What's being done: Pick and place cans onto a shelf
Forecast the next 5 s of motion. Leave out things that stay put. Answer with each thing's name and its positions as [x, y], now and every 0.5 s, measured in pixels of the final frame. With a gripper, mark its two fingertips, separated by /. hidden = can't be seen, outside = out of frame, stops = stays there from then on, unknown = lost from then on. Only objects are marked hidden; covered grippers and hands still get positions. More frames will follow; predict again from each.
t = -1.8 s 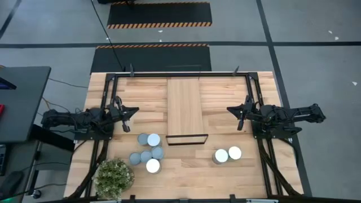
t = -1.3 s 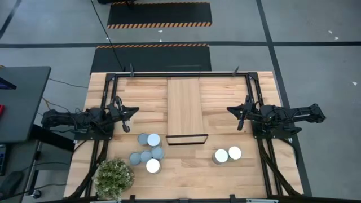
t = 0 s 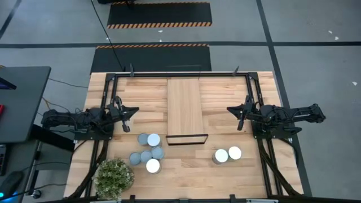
robot's left gripper: [139, 108]/[139, 109] [138, 107]/[138, 107] [131, 99]/[131, 99] [127, 95]/[127, 95] stops
robot's right gripper: [227, 108]/[227, 108] [227, 108]/[227, 108] [231, 98]/[231, 97] [237, 89]/[237, 89] [240, 88]/[239, 88] [227, 103]/[228, 102] [231, 129]/[231, 128] [237, 141]/[238, 136] [235, 152]/[236, 137] [237, 159]/[236, 143] [236, 160]/[233, 144]

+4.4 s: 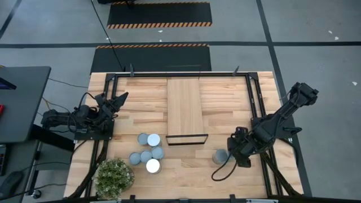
green-labelled tin can: [234, 154] hidden hidden hidden hidden [225, 125] [206, 103] [196, 90] [195, 89] stops
robot's left gripper: [128, 93]/[126, 95] [129, 93]/[127, 95] [129, 94]/[127, 96] [129, 94]/[127, 96] [129, 94]/[127, 96] [129, 94]/[127, 96] [131, 95]/[130, 97] [132, 97]/[135, 100] [138, 96]/[142, 99] stops
robot's right gripper: [236, 159]/[236, 143] [236, 161]/[233, 144] [236, 163]/[232, 147] [235, 162]/[232, 148] [235, 151]/[235, 138] [226, 129]/[228, 117] [205, 103]/[208, 92] [198, 94]/[199, 83] [196, 96]/[196, 85] [194, 97]/[193, 84] [194, 96]/[194, 83]

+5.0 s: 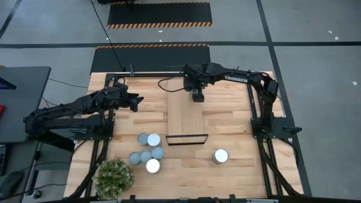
robot's right gripper: [194, 96]/[194, 83] [191, 93]/[195, 82] [189, 89]/[198, 81] [187, 86]/[197, 80] [191, 90]/[195, 78] [193, 91]/[194, 78] [203, 92]/[206, 80] [196, 101]/[198, 90] [186, 109]/[186, 96] [183, 99]/[183, 87] [182, 94]/[183, 81]

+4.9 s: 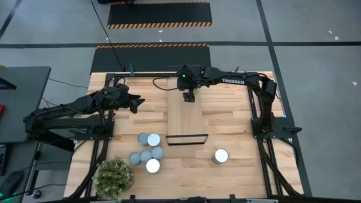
robot's left gripper: [141, 96]/[145, 99] [141, 96]/[145, 99] [141, 96]/[145, 99] [141, 97]/[145, 100] [154, 90]/[159, 93] [173, 82]/[177, 86] [182, 82]/[186, 86] [184, 80]/[187, 84] [183, 81]/[187, 85] [184, 88]/[187, 93] [185, 88]/[188, 93]
robot's right gripper: [183, 95]/[184, 82] [188, 84]/[190, 72] [200, 87]/[202, 76] [202, 91]/[205, 80] [200, 89]/[204, 79] [201, 88]/[204, 79] [200, 88]/[203, 78] [198, 92]/[200, 82] [199, 93]/[201, 82] [198, 94]/[201, 84] [197, 91]/[199, 80]

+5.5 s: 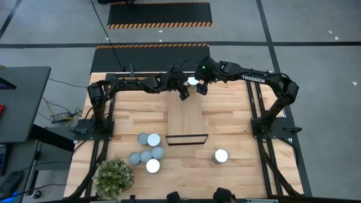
silver tin can: [154, 141] [154, 141] [154, 141] [154, 141] [154, 141] [154, 141] [154, 141] [155, 141] [157, 140] [159, 140] [160, 134]
robot's left gripper: [186, 81]/[189, 86] [184, 77]/[187, 82] [182, 77]/[186, 82] [166, 91]/[168, 96] [148, 105]/[148, 111] [140, 122]/[139, 128] [144, 130]/[141, 141] [150, 131]/[148, 143] [157, 133]/[156, 145] [160, 133]/[160, 144] [158, 130]/[158, 141]
robot's right gripper: [197, 85]/[201, 75] [196, 84]/[201, 73] [204, 85]/[208, 74] [203, 84]/[209, 74] [201, 99]/[207, 89] [203, 110]/[209, 100] [210, 103]/[216, 92] stops

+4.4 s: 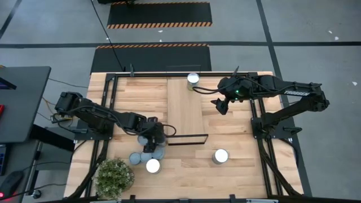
silver tin can: [159, 140] [160, 138] [164, 116] [172, 96] [180, 86] [176, 84] [175, 85] [175, 86] [176, 88] [177, 87] [178, 85]
robot's left gripper: [160, 133]/[159, 145] [159, 132]/[158, 143] [158, 114]/[159, 124] [169, 88]/[172, 98] [177, 83]/[179, 92] [174, 77]/[174, 86] [173, 80]/[173, 89] [173, 78]/[173, 90] [174, 80]/[174, 92] [174, 76]/[174, 89] [175, 71]/[175, 85]
robot's right gripper: [211, 102]/[217, 91] [211, 102]/[217, 91] [211, 102]/[217, 91] [211, 104]/[216, 93] [215, 102]/[220, 90] [212, 93]/[219, 82] [211, 90]/[218, 80] stops

